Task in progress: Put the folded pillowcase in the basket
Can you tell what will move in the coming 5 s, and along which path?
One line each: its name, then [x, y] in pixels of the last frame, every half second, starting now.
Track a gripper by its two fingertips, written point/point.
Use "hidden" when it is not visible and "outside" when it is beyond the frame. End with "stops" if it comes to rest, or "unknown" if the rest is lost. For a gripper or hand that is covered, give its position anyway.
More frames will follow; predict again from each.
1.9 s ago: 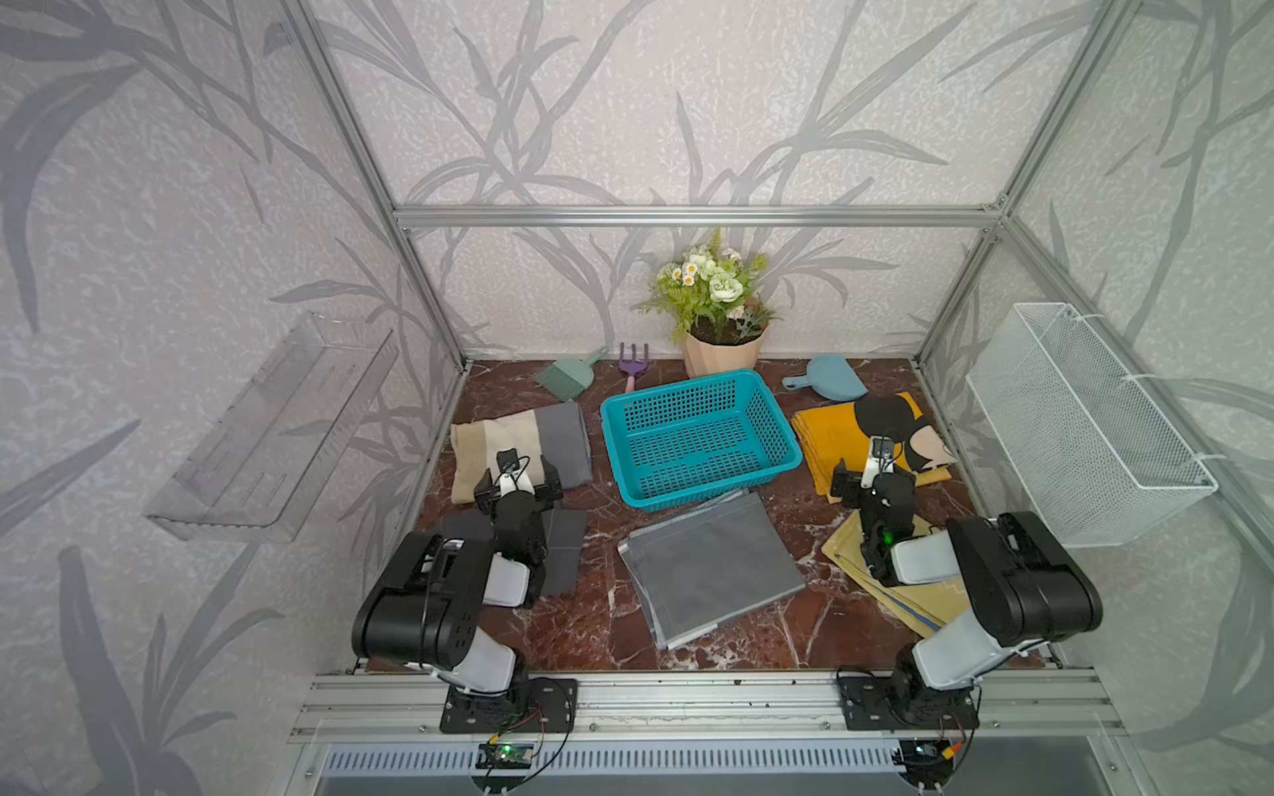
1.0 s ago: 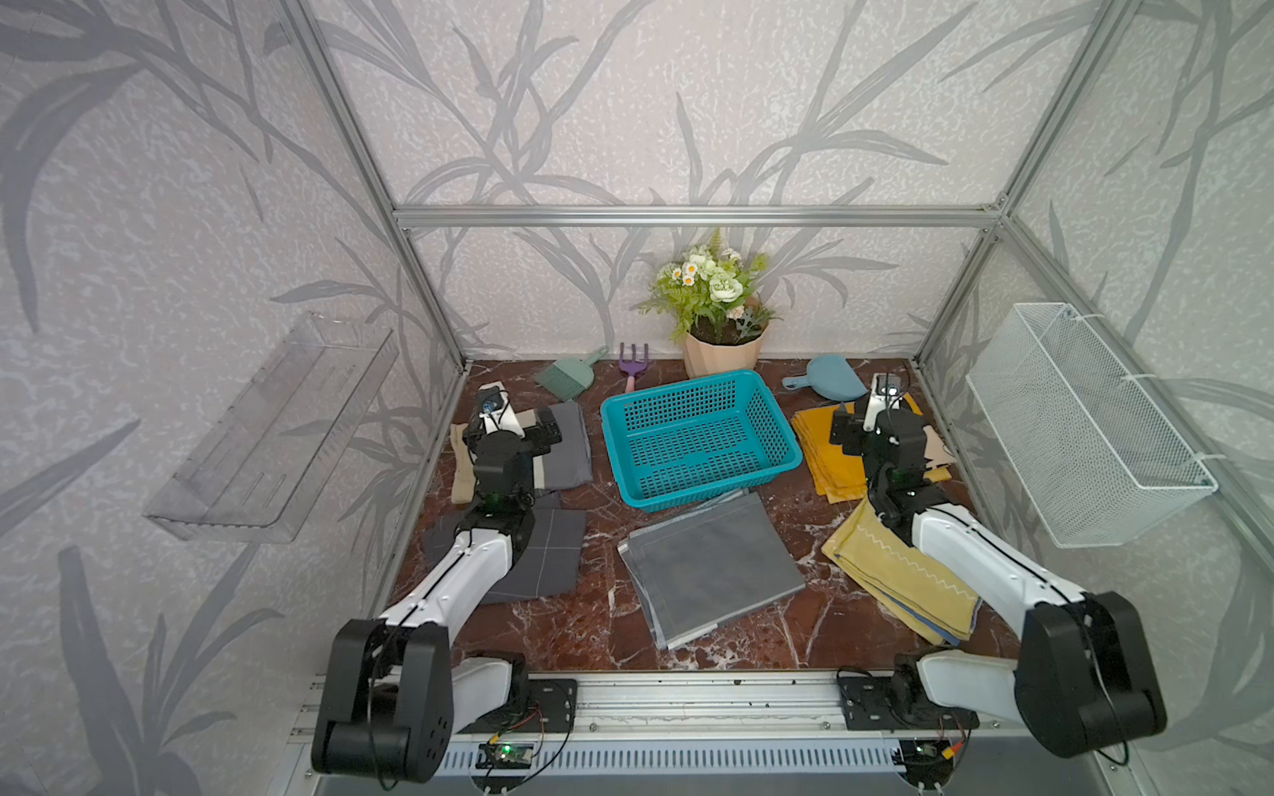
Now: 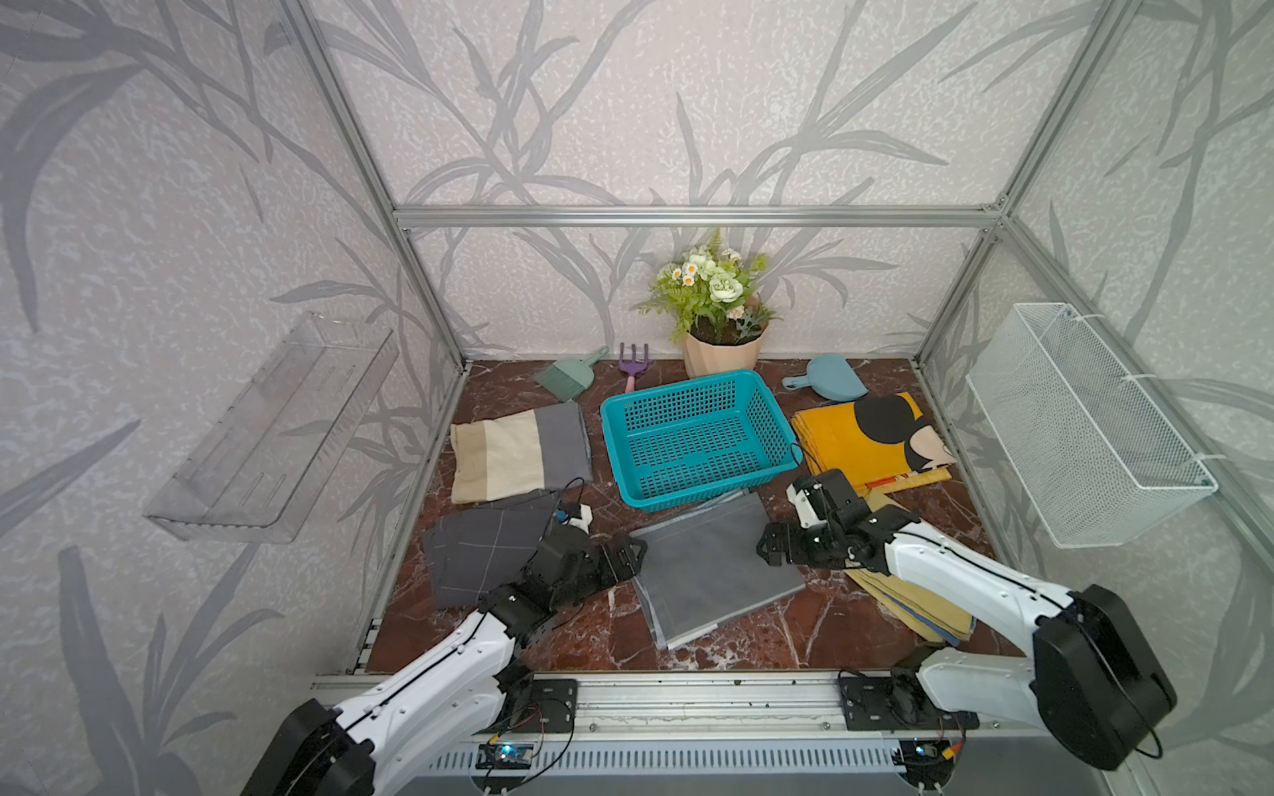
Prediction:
plain grey folded pillowcase: [711, 567] [711, 567] [707, 574] [713, 575] [721, 523] [712, 444] [704, 433] [703, 440] [696, 448] stops
robot's left gripper: [608, 564]/[645, 545] [634, 578]/[669, 561] [644, 584]/[657, 578] [653, 577]/[655, 576] [681, 511]/[683, 512] [666, 439]/[668, 439] [651, 415]/[653, 415] [653, 434]/[656, 434] [628, 428]/[663, 424] [646, 421]/[685, 421] [658, 467]/[697, 471]
robot's right gripper: [758, 549]/[800, 552] [746, 546]/[786, 550] [746, 560]/[756, 562] [755, 575]/[757, 575] [762, 517]/[764, 517] [758, 429]/[760, 429] [743, 418]/[744, 418] [738, 430]/[743, 430] [730, 410]/[763, 410] [806, 446]/[856, 452] [831, 531]/[875, 546]

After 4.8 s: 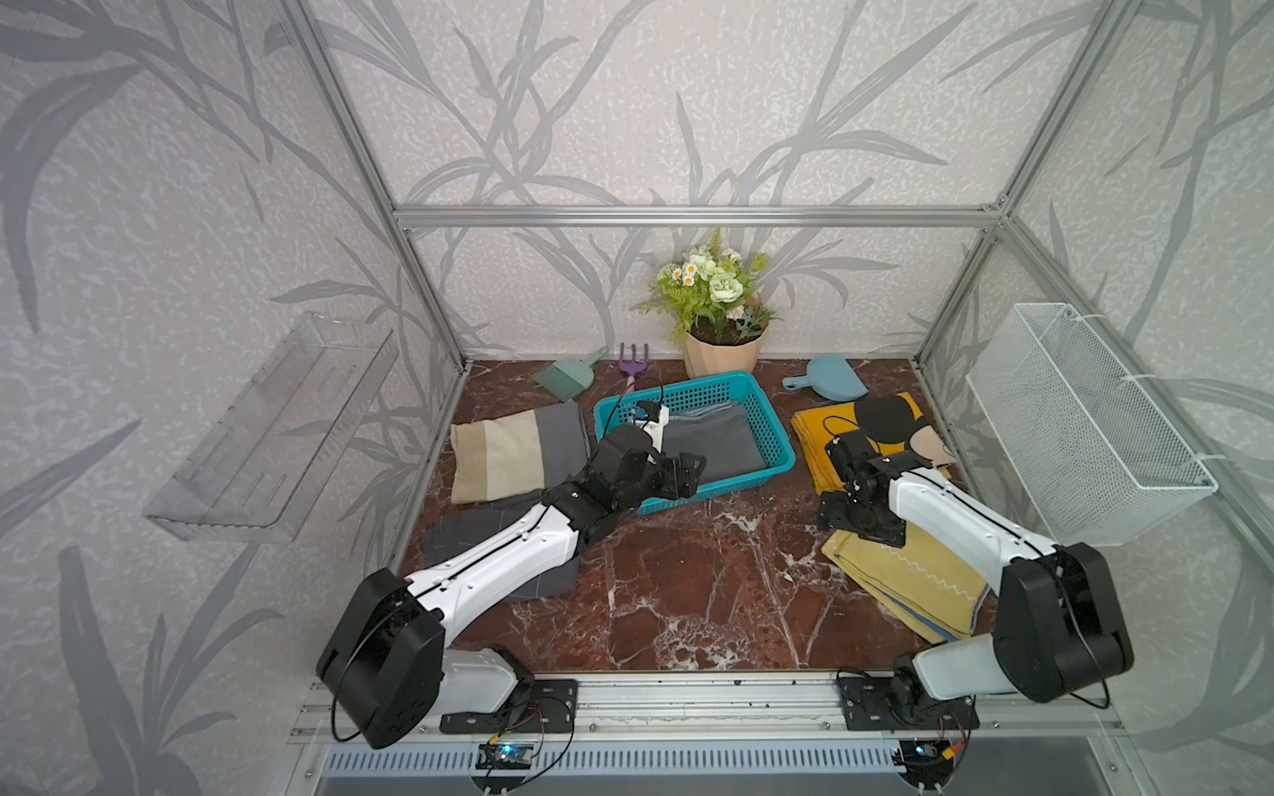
pale yellow folded pillowcase: [908, 569] [867, 575] [827, 581] [787, 584] [754, 579] [754, 579] [754, 579] [750, 579] [749, 571] [754, 555] [743, 473]
robot's left gripper: [664, 455]/[702, 459] [656, 474]/[695, 477] [650, 479]/[690, 483] [634, 482]/[678, 485] [634, 493]/[677, 497] [668, 559]/[706, 571] [680, 585]/[719, 596] [684, 586]/[718, 595] [697, 590]/[699, 591] [710, 562]/[712, 563] [705, 488]/[707, 489]
robot's right gripper: [830, 523]/[880, 535] [822, 537]/[856, 550] [813, 553]/[815, 554] [716, 581]/[718, 581] [714, 549]/[759, 546] [781, 547]/[825, 566] [779, 564]/[822, 585] [781, 567]/[818, 587] [788, 583]/[790, 584] [786, 547]/[788, 548] [773, 456]/[776, 457]

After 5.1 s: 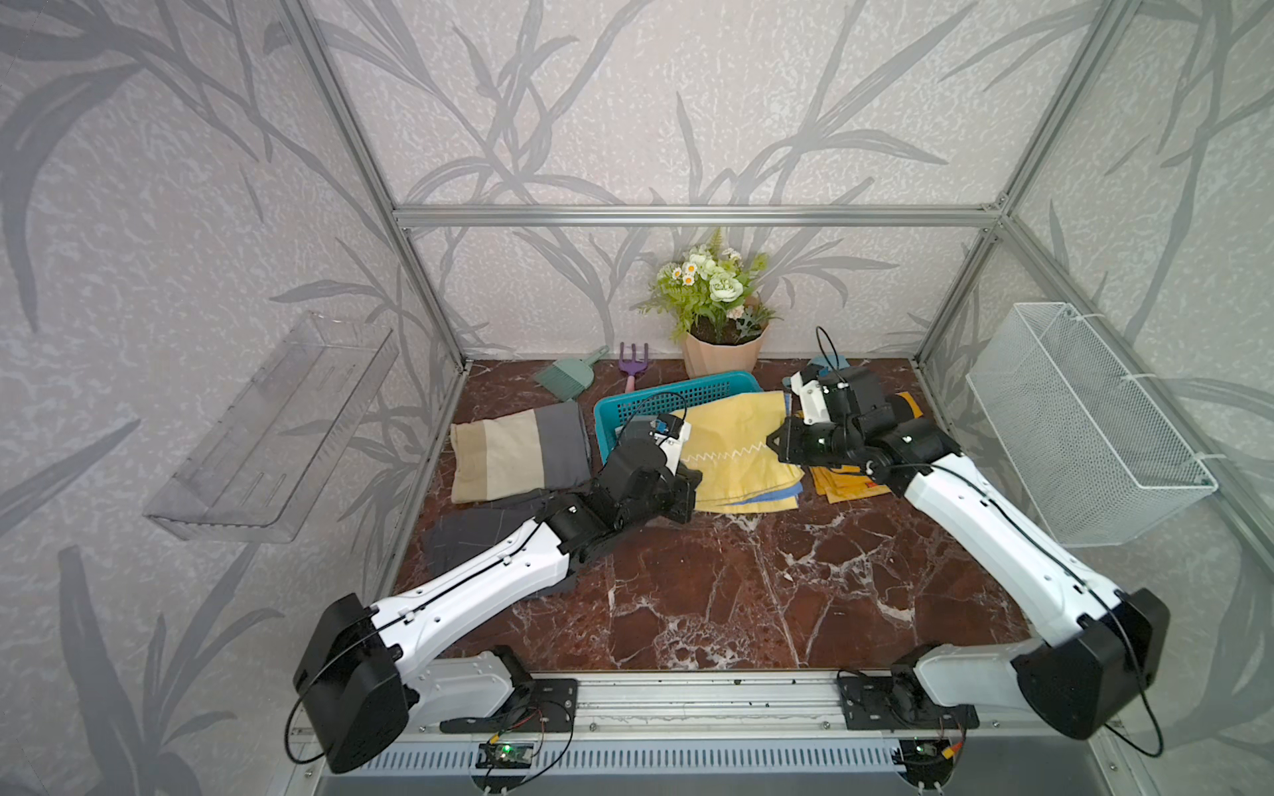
pale yellow folded pillowcase: [739, 452] [716, 432] [704, 427] [698, 438] stops
orange cartoon-print pillowcase: [870, 446] [870, 446] [870, 446] [870, 446] [870, 446] [870, 446] [870, 446] [869, 446] [865, 463] [844, 521] [802, 564]
robot's left gripper: [696, 475]/[699, 475] [668, 433]/[670, 433] [661, 453]/[662, 453] [639, 457]/[675, 457] [627, 425]/[670, 424] [637, 461]/[679, 461] [638, 476]/[680, 476] [638, 476]/[681, 477] [640, 466]/[684, 467] [636, 466]/[681, 467] [621, 475]/[667, 473]
robot's right gripper: [768, 438]/[771, 439] [738, 396]/[740, 396] [729, 414]/[732, 414] [718, 409]/[751, 409] [764, 391]/[812, 393] [810, 446]/[859, 452] [807, 456]/[853, 458] [814, 473]/[846, 477] [833, 495]/[834, 495] [802, 564]/[804, 565] [748, 596]/[749, 596]

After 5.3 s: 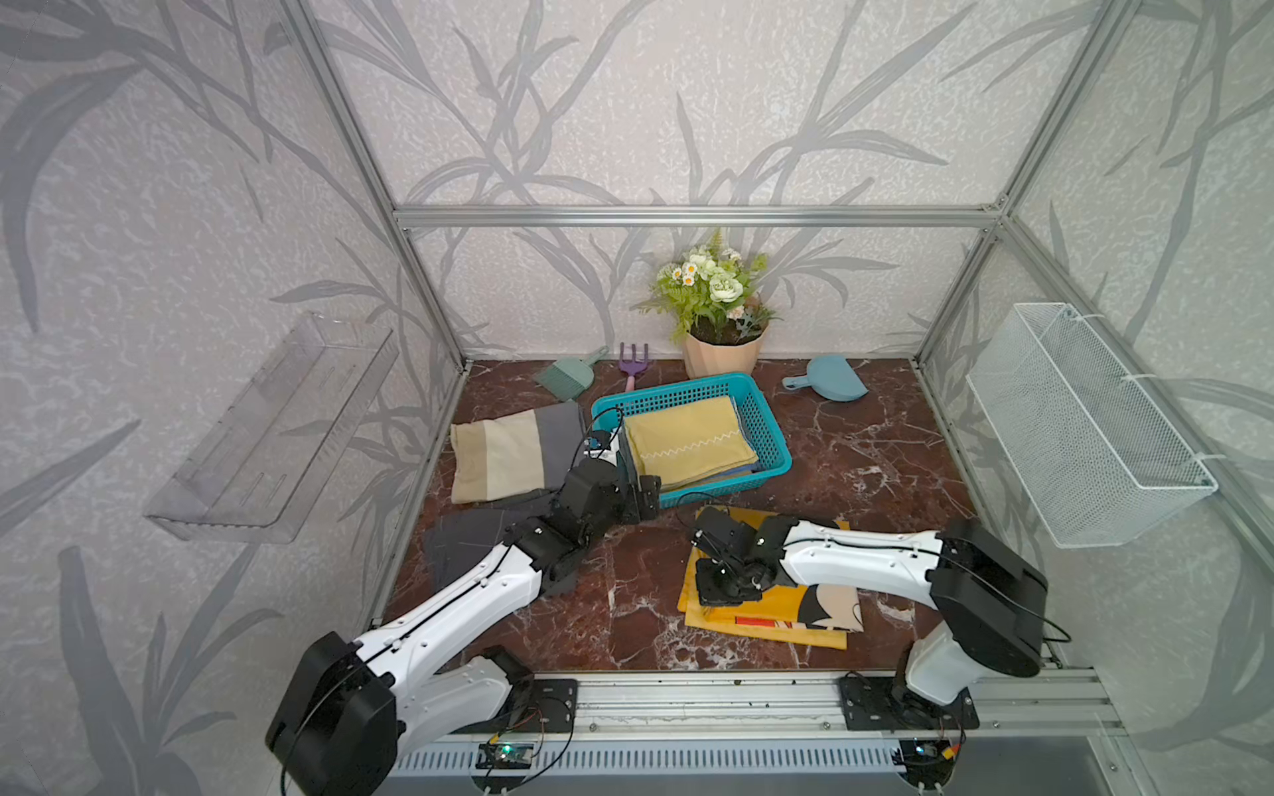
orange cartoon-print pillowcase: [768, 577] [761, 579] [760, 579] [760, 579] [757, 577] [748, 576] [740, 580] [743, 560] [738, 486] [715, 431] [706, 435]
robot's left gripper: [611, 483]/[659, 481] [613, 498]/[661, 497] [636, 524]/[681, 530] [651, 544]/[693, 553] [660, 573]/[702, 581] [670, 579]/[711, 587] [680, 586]/[683, 586] [699, 561]/[701, 562] [693, 488]/[695, 489] [649, 435]/[651, 435] [654, 450]/[657, 450]
robot's right gripper: [705, 597]/[706, 597] [711, 561]/[758, 564] [790, 550]/[837, 566] [799, 570]/[846, 588] [786, 561]/[829, 579] [773, 557]/[812, 575] [783, 574]/[784, 575] [784, 556]/[786, 556] [762, 462]/[765, 462] [739, 387]/[741, 387] [730, 405]/[737, 405]

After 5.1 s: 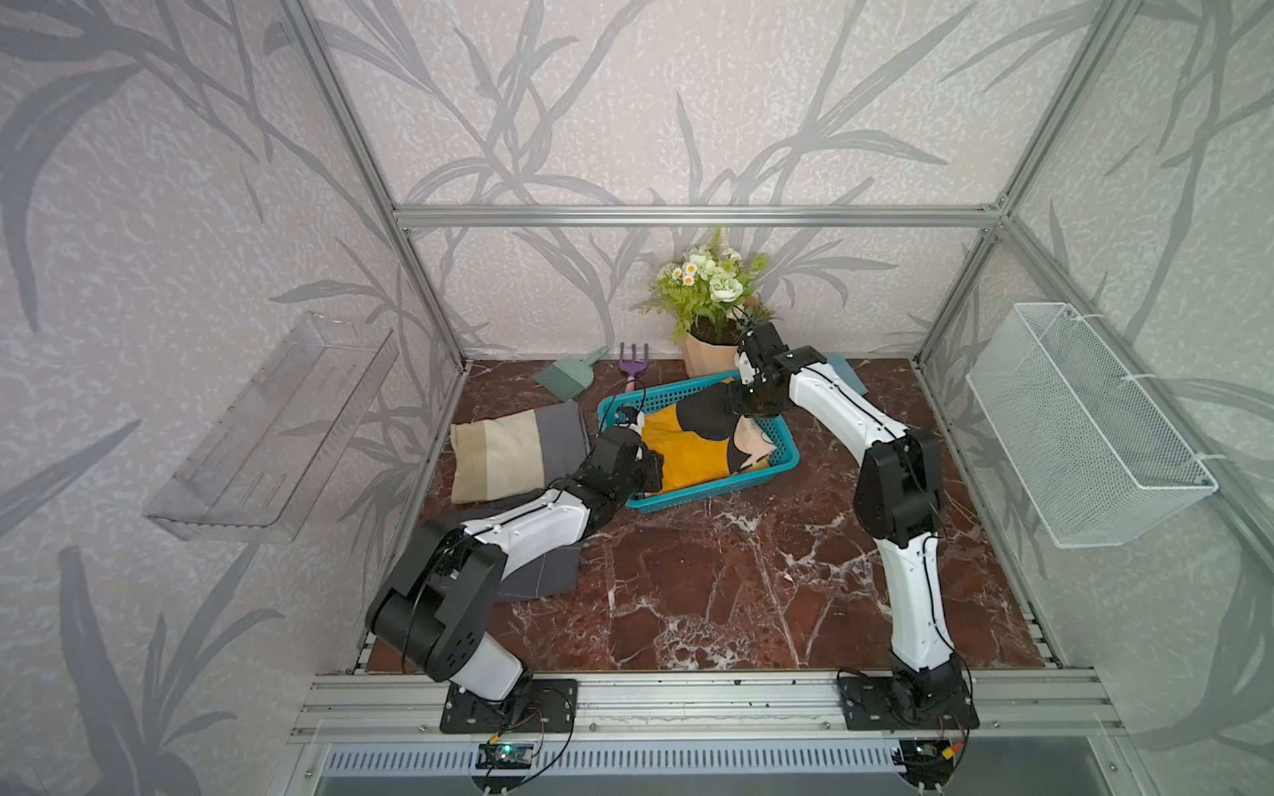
dark grey checked pillowcase: [504, 551] [504, 551] [504, 551] [504, 551] [504, 551] [504, 551] [510, 550] [561, 552] [634, 559] [663, 559] [663, 559]
teal plastic basket: [697, 438] [693, 440] [693, 440] [700, 436] [713, 430] [725, 430] stops
robot's left gripper: [648, 458]/[661, 457] [624, 437]/[666, 436] [609, 436]/[653, 431] [600, 447]/[644, 440] [584, 454]/[628, 446] [557, 507]/[604, 492] [542, 548]/[578, 531] [605, 543]/[608, 542] [688, 564]/[712, 560] [662, 539]/[705, 536] [576, 563]/[625, 549]
robot's right gripper: [723, 407]/[747, 407] [737, 396]/[773, 396] [765, 414]/[791, 415] [768, 423]/[777, 423] [797, 432]/[807, 433] [788, 413]/[835, 419] [773, 462]/[820, 468] [780, 470]/[827, 477] [784, 496]/[830, 505] [756, 530]/[796, 540] [720, 552]/[760, 561]

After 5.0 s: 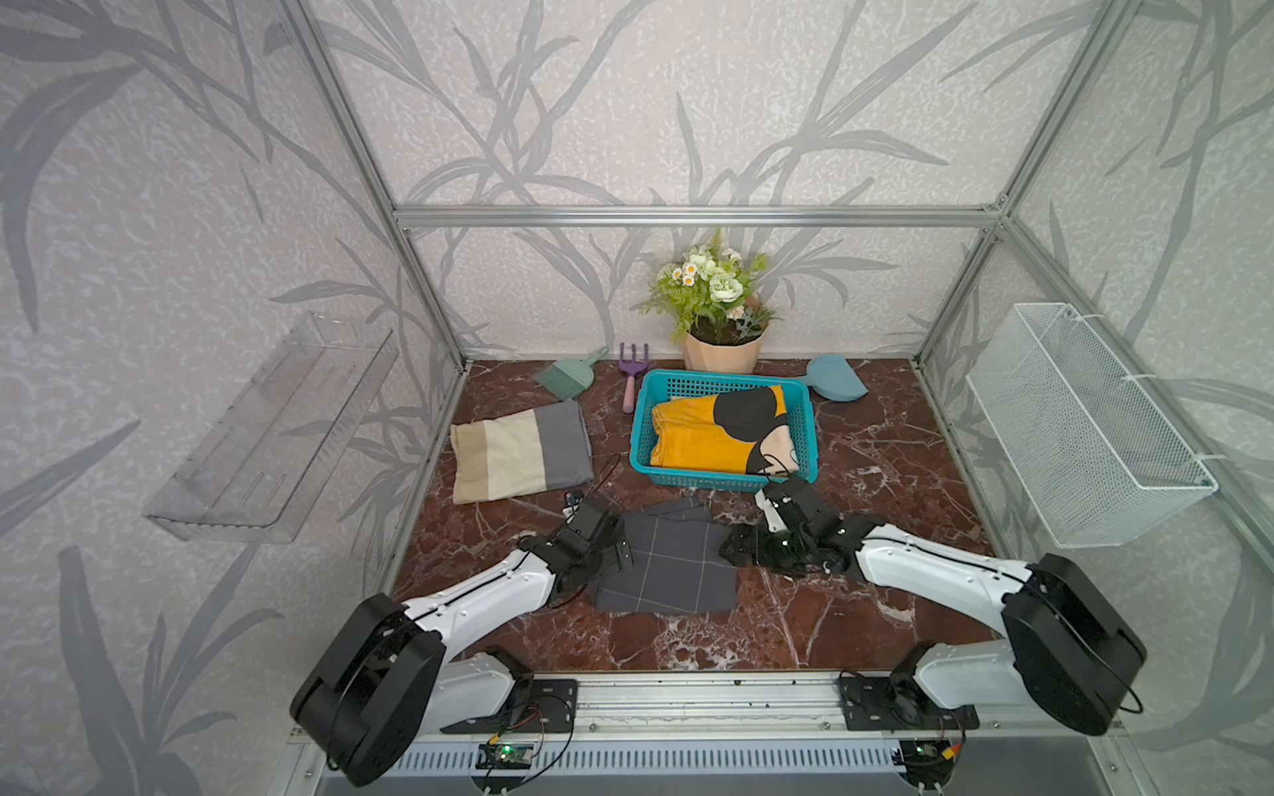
dark grey checked pillowcase: [663, 559] [664, 561] [665, 563] [674, 535] [686, 499] [715, 454] [733, 416] [727, 408] [724, 419] stops
robot's left gripper: [576, 563]/[625, 549] [607, 547]/[651, 534] [622, 560]/[630, 558] [634, 558]/[637, 557] [655, 497]/[657, 497] [673, 446]/[676, 446] [690, 404]/[692, 404] [684, 392]/[687, 392] [675, 406]/[684, 405] [642, 379]/[667, 375] [692, 388]/[692, 388]
robot's right gripper: [720, 552]/[760, 561] [688, 549]/[727, 555] [694, 563]/[701, 563] [691, 557]/[694, 557] [705, 507]/[709, 506] [736, 452]/[740, 452] [767, 416]/[771, 417] [757, 404]/[761, 405] [751, 412]/[763, 413] [750, 399]/[792, 399] [755, 411]/[755, 411]

